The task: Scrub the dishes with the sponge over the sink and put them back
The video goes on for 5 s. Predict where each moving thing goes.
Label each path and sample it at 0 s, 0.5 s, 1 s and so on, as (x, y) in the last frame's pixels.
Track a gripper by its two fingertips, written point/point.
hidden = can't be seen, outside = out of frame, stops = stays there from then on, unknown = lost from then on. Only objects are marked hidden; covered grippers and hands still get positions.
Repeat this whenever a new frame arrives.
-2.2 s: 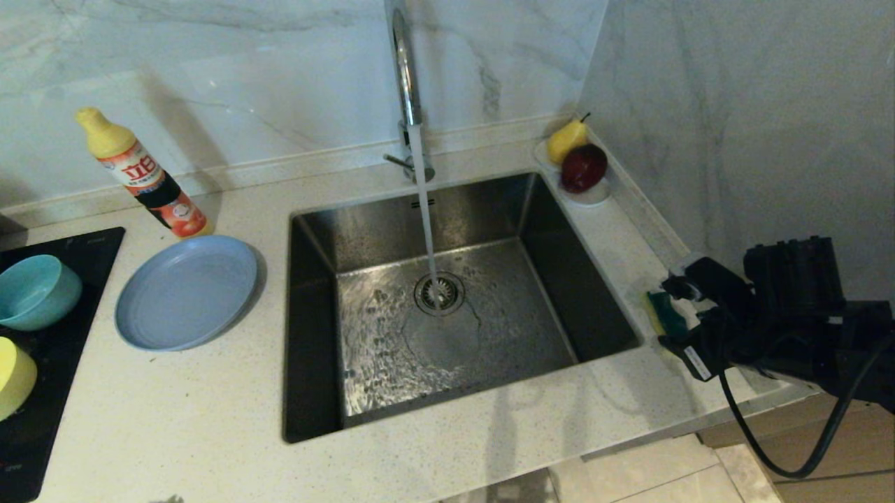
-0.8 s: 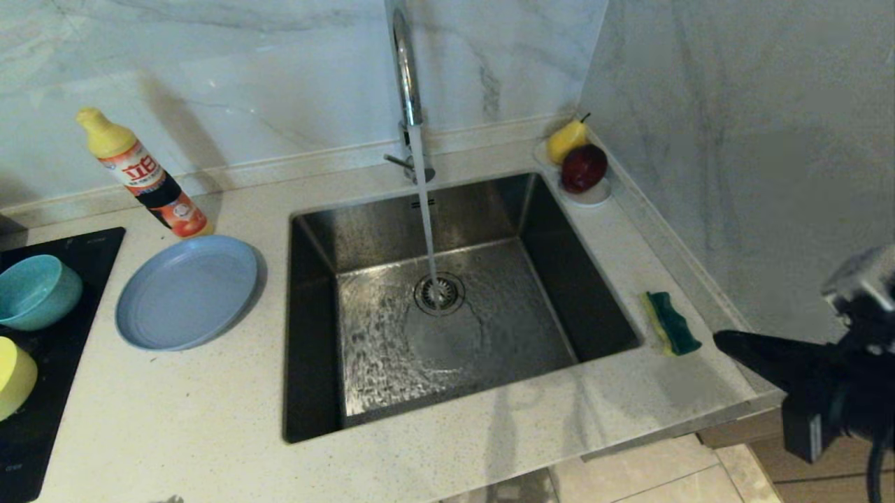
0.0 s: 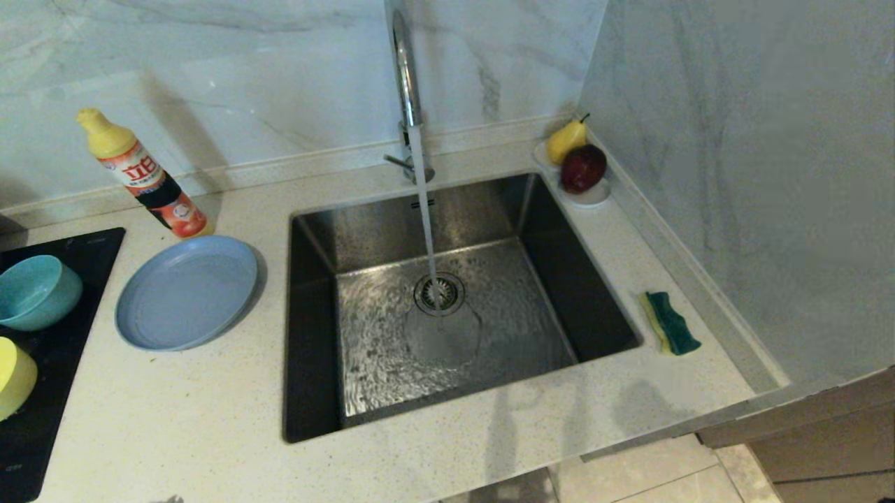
robot's left gripper: outside outside outside outside outside outside outside (218, 224)/(218, 224) (332, 229)/(333, 229) (362, 218)/(362, 218) (370, 202)/(370, 201)

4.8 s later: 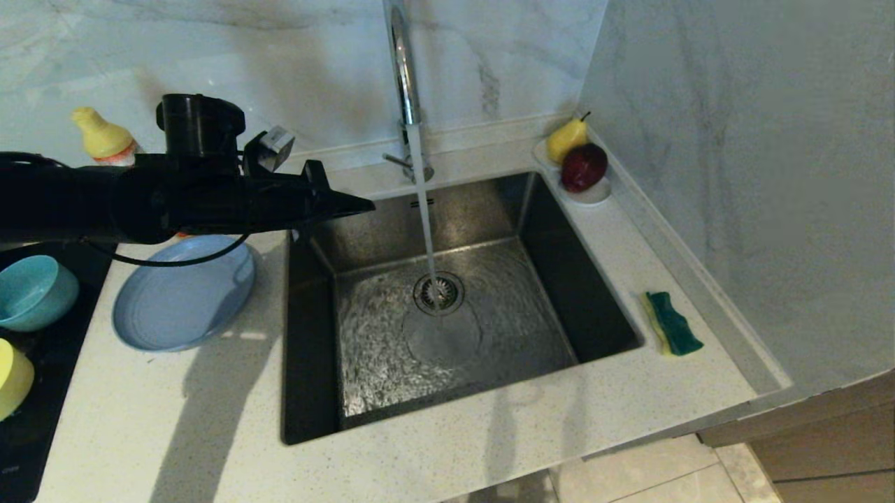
robot's left gripper: (368, 206)/(368, 205) (374, 200)/(374, 200) (379, 179)/(380, 179) (382, 169)/(382, 169) (383, 166)/(384, 165) (381, 159)/(382, 158) (383, 153)/(383, 153) (381, 148)/(382, 147) (370, 151)/(370, 151) (363, 144)/(363, 143) (387, 146)/(387, 146)

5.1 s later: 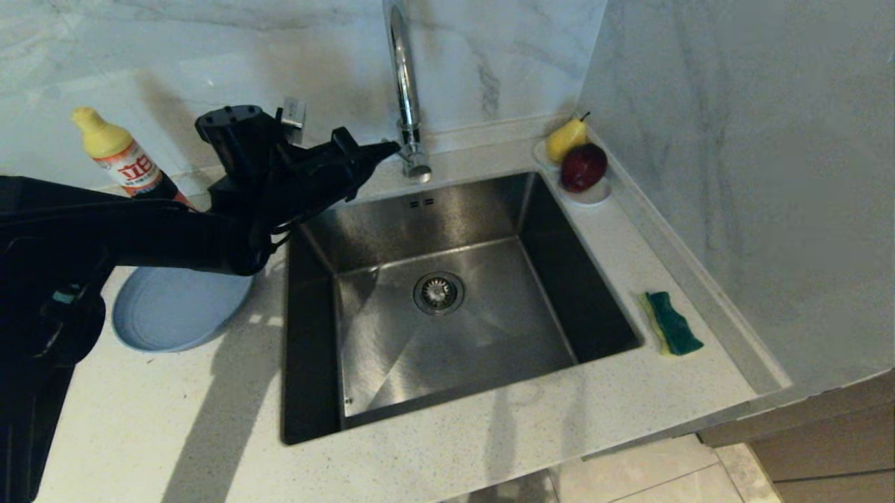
robot's left gripper: (391, 146)/(391, 145) (401, 159)/(402, 159) (393, 151)/(393, 151) (390, 155)/(390, 154) (380, 150)/(380, 149) (364, 135)/(365, 134) (312, 115)/(312, 115) (179, 165)/(180, 165) outside outside outside

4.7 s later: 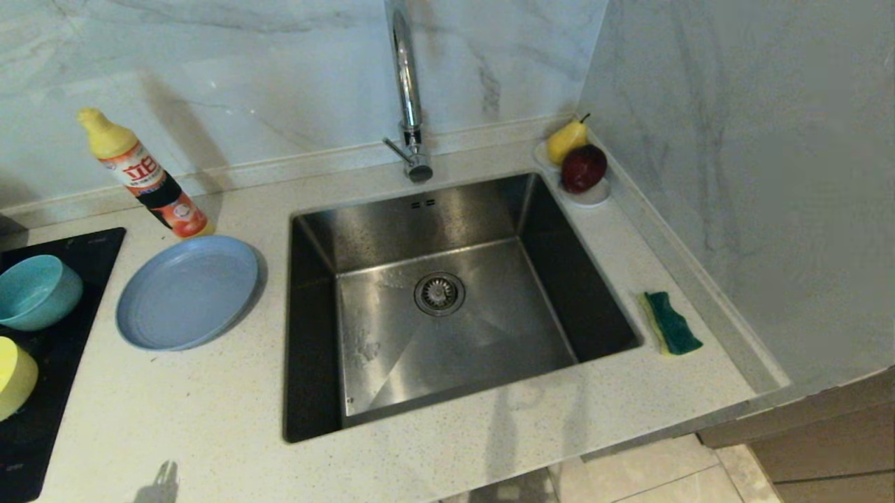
robot's left gripper: outside outside outside outside outside outside outside outside outside outside outside/(21, 371)

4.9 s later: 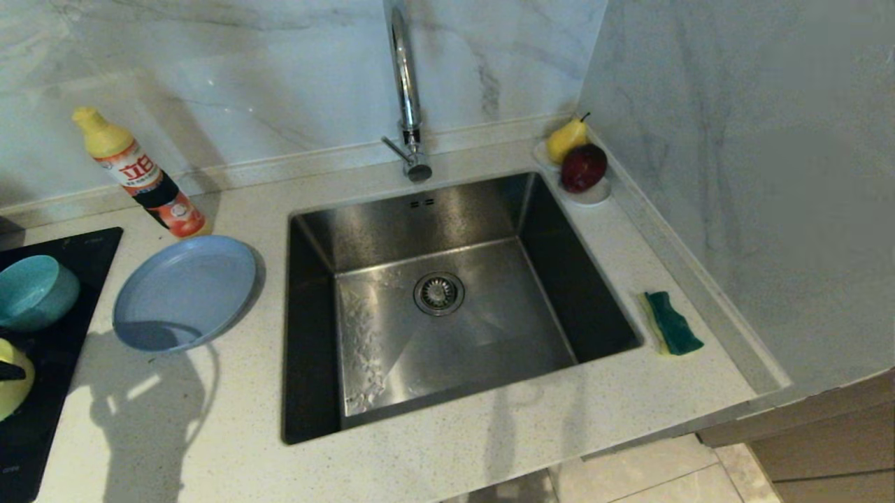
yellow bowl: (7, 379) (7, 379) (6, 380) (4, 391) (2, 407) (15, 396) (44, 356) (73, 315) (115, 300) (151, 293) (151, 295)
robot's left gripper: outside/(16, 373) outside/(37, 367) outside/(46, 371) outside/(42, 382) (7, 404)/(8, 403) outside outside (92, 282)/(93, 282) (152, 282)/(153, 282) (189, 273)/(190, 272) (186, 277)/(187, 276)

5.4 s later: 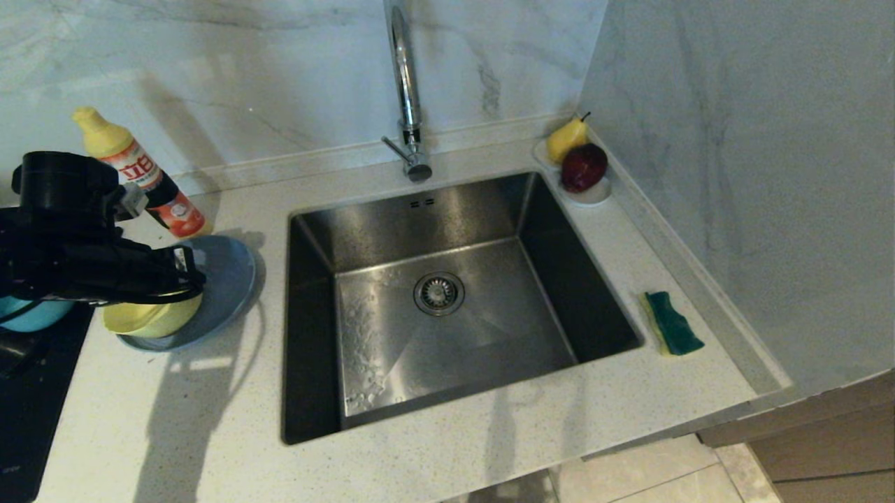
teal bowl: (34, 293) (34, 293) (34, 293) (34, 293) (34, 293) (34, 293) (32, 293) (28, 290) (45, 278) stops
robot's left gripper: (171, 283)/(198, 278) (135, 251)/(195, 235) (61, 249)/(104, 233) outside outside/(4, 288) outside/(47, 283) outside/(64, 284) (1, 327)/(71, 286) (3, 298)/(71, 259) (28, 290)/(92, 254) (45, 300)/(106, 264)

